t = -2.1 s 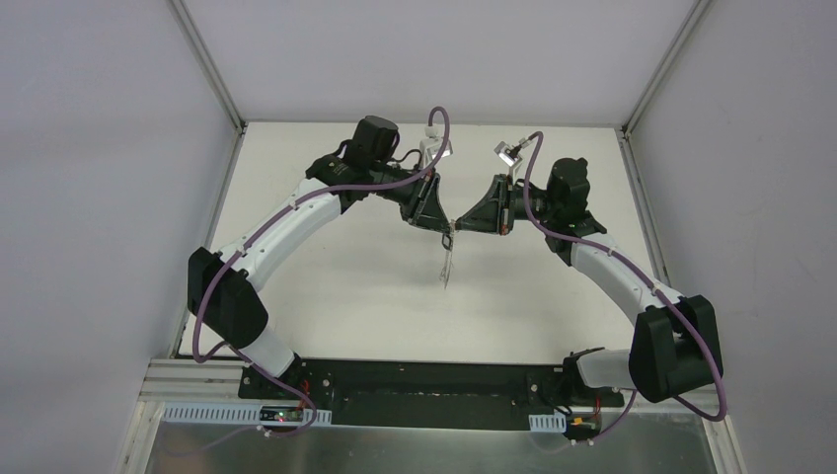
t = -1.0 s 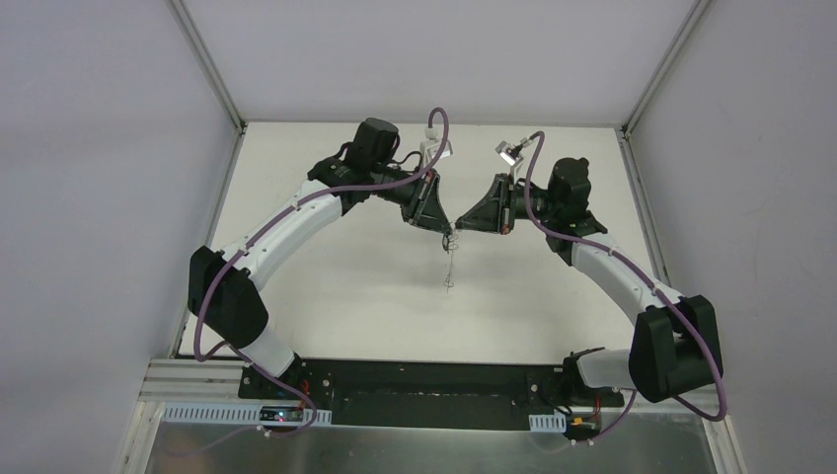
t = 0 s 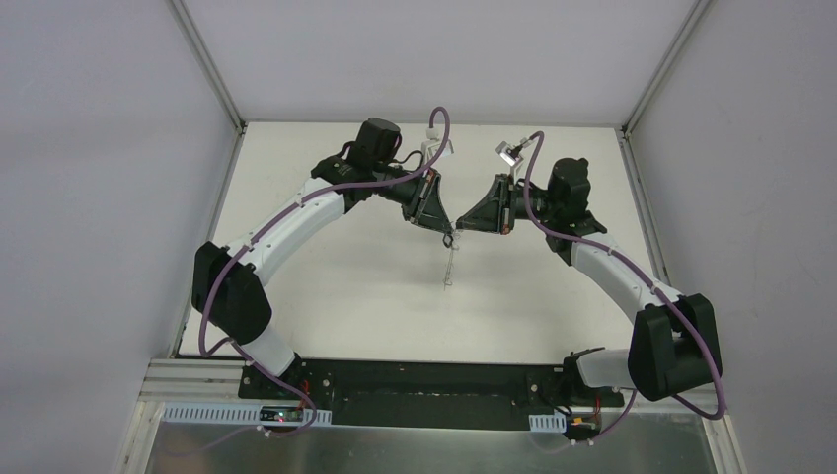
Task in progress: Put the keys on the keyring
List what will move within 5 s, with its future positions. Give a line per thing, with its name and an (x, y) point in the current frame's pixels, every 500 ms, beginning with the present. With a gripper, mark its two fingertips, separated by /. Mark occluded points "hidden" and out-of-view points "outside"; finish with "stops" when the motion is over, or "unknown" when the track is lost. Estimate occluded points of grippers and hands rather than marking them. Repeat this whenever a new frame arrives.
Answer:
metal plate with keyrings: (451, 254) (449, 254) (445, 257) (445, 265) (451, 276) (449, 270) (445, 264) stops
key with black tag: (447, 240) (444, 240) (438, 245) (441, 253) (443, 259) (442, 256) (441, 252) stops
robot's left gripper: (454, 229)/(455, 229) (455, 229)/(455, 229) (442, 236)/(442, 236) (445, 247)/(445, 247) (449, 247)/(449, 247) (449, 247)/(449, 247) (446, 237)/(448, 239) (449, 238)/(450, 240) (448, 243)/(448, 245) (446, 236)/(447, 238) (452, 230)/(453, 232)
robot's right gripper: (456, 223)/(456, 223) (456, 224)/(456, 223) (454, 230)/(454, 225) (449, 238)/(449, 235) (447, 240)/(447, 239) (447, 241)/(447, 241) (448, 234)/(448, 234) stops

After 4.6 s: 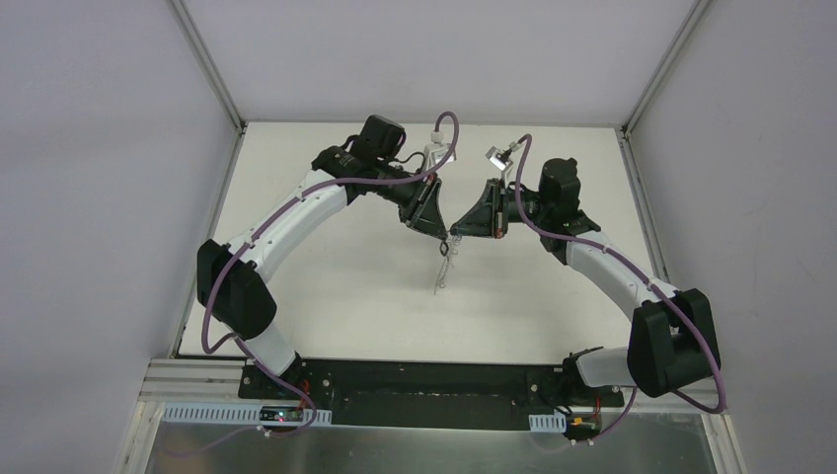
robot's left gripper: (448, 233)/(450, 235) (453, 230)/(454, 232) (452, 236)/(452, 238) (453, 236)/(453, 236) (444, 240)/(444, 240) (447, 249)/(447, 249) stops

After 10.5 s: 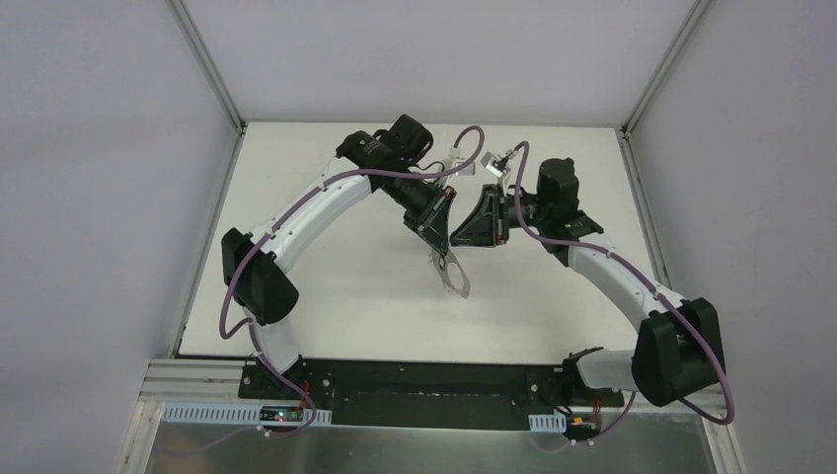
key with black tag: (442, 262) (442, 262) (445, 254) (445, 249) stops
robot's left gripper: (450, 252)/(450, 252) (450, 252)/(450, 252) (447, 240)/(450, 242) (444, 237)/(445, 239) (446, 235)/(446, 236) (448, 237)/(448, 237) (450, 244)/(450, 244) (442, 244)/(443, 247) (446, 229)/(448, 233) (452, 232)/(454, 235) (453, 236)/(454, 237)
robot's right gripper: (450, 241)/(449, 239) (448, 242)/(448, 242) (450, 230)/(450, 230) stops

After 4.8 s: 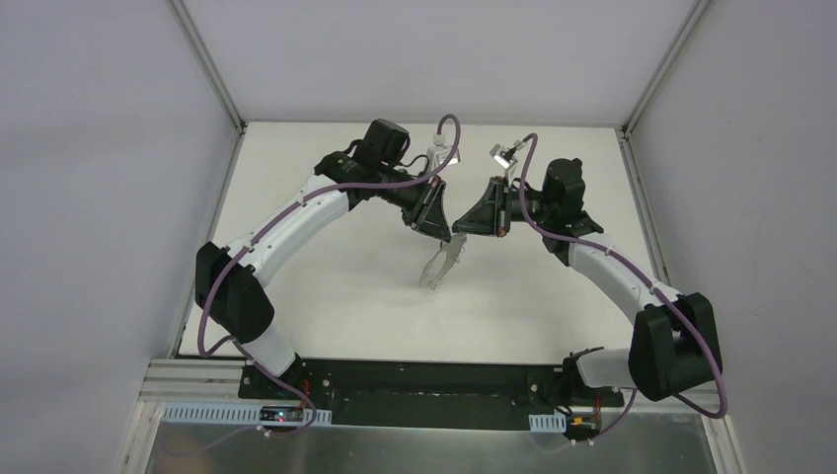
robot's right gripper: (452, 227)/(452, 227) (453, 227)/(453, 227) (453, 227)/(453, 227) (453, 227)/(453, 227) (453, 227)/(453, 227) (453, 226)/(453, 226) (452, 227)/(452, 227) (452, 230)/(451, 228) (451, 236)/(451, 231) (448, 241)/(448, 238) (448, 244)/(448, 242)

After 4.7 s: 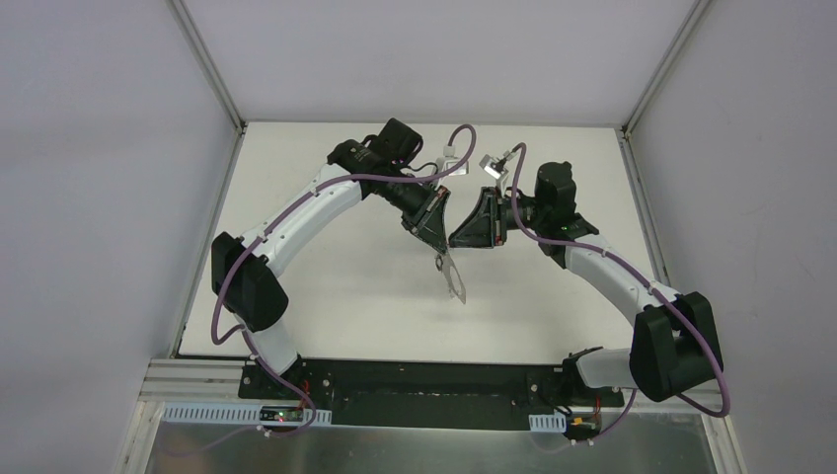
key with black tag: (439, 261) (439, 261) (440, 260) (441, 257) (442, 255) stops
robot's left gripper: (449, 249)/(449, 249) (449, 250)/(449, 250) (448, 249)/(448, 249) (445, 242)/(447, 245) (437, 238)/(439, 244) (442, 236)/(444, 243) (445, 240)/(446, 245) stops

